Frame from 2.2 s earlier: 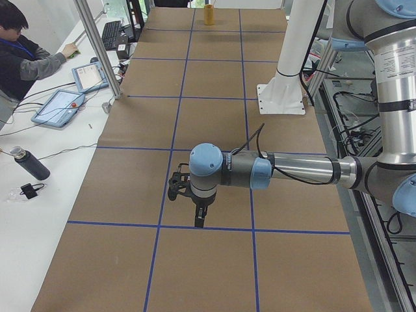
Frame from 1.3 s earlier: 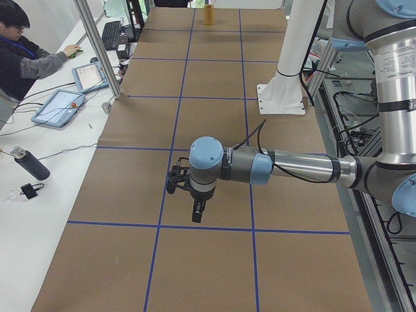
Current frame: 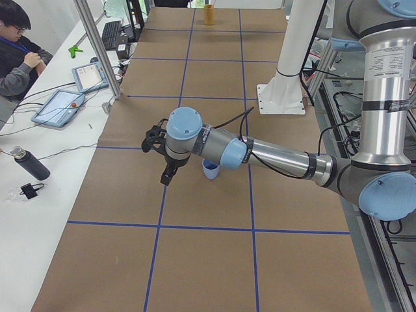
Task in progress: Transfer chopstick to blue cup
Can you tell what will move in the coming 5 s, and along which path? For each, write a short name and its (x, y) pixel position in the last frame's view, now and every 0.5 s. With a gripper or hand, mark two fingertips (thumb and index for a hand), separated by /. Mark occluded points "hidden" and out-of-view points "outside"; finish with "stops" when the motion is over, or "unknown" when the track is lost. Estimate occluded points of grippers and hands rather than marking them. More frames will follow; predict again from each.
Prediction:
blue cup: (211, 169) (211, 169) (211, 169) (211, 169) (211, 169) (210, 151) (208, 117) (206, 85) (211, 86) stops
robot's left gripper: (168, 181)/(179, 160) (182, 174)/(189, 154) (199, 181)/(205, 163) (204, 179)/(210, 162) (209, 177)/(211, 171) (211, 159)/(211, 158) (199, 118)/(199, 118) (204, 90)/(204, 89) (211, 90)/(211, 90) (212, 92)/(212, 91) (209, 90)/(211, 82)
robot's right gripper: outside (210, 13)/(212, 9) (211, 20)/(212, 15) stops

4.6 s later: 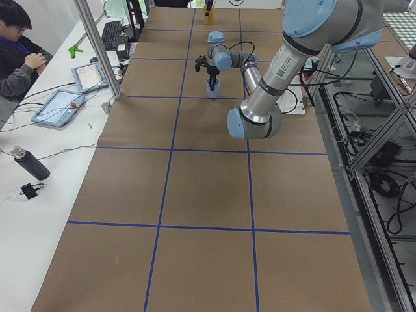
robot's left gripper: (212, 92)/(212, 91) (207, 89)/(210, 79) (182, 105)/(189, 94) (152, 167)/(164, 151) (156, 216)/(166, 194) (167, 231)/(177, 208) (172, 237)/(182, 214) stops
robot's right gripper: (211, 21)/(212, 16) (211, 21)/(213, 16) (211, 21)/(213, 16) (214, 14)/(215, 9) (218, 8)/(219, 3) (217, 1)/outside (221, 0)/outside (222, 3)/outside (223, 6)/(220, 2) stops

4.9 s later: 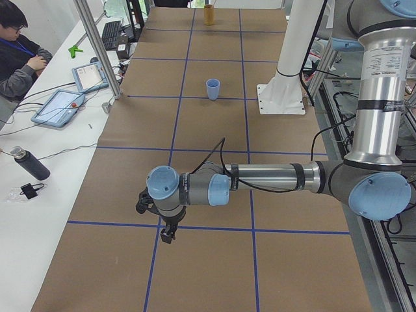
pink chopstick: (211, 8) (208, 5) hidden hidden hidden hidden (195, 22) (200, 38) (206, 53) (211, 61) (214, 67)
hand on the right: (40, 69)/(40, 74) (44, 62)/(47, 66) (44, 59)/(48, 63) (43, 60)/(45, 64) stops
robot's left gripper: (173, 238)/(183, 215) (173, 238)/(183, 215) (172, 238)/(183, 215) (172, 238)/(182, 215) (172, 238)/(183, 215) (174, 239)/(184, 216) (175, 239)/(185, 216) (180, 237)/(188, 213) (185, 239)/(192, 215) (188, 241)/(194, 217) (188, 241)/(194, 217)
robot's right gripper: (223, 4)/(223, 4) (221, 1)/(221, 1) outside outside outside outside (203, 14)/(202, 14) (205, 32)/(204, 32) (211, 46)/(210, 45) (219, 52)/(217, 52) (221, 54)/(220, 54)

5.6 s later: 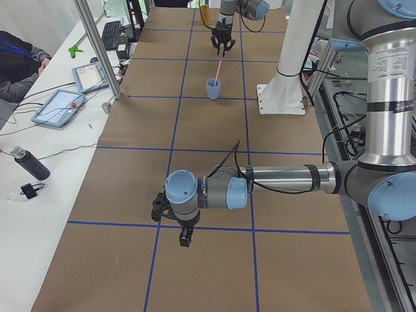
robot's right gripper: (223, 60)/(221, 59) (229, 62)/(216, 59) (219, 57)/(206, 52) (196, 42)/(187, 35) (192, 21)/(189, 15) (209, 9)/(208, 3) (217, 7)/(216, 0) stops

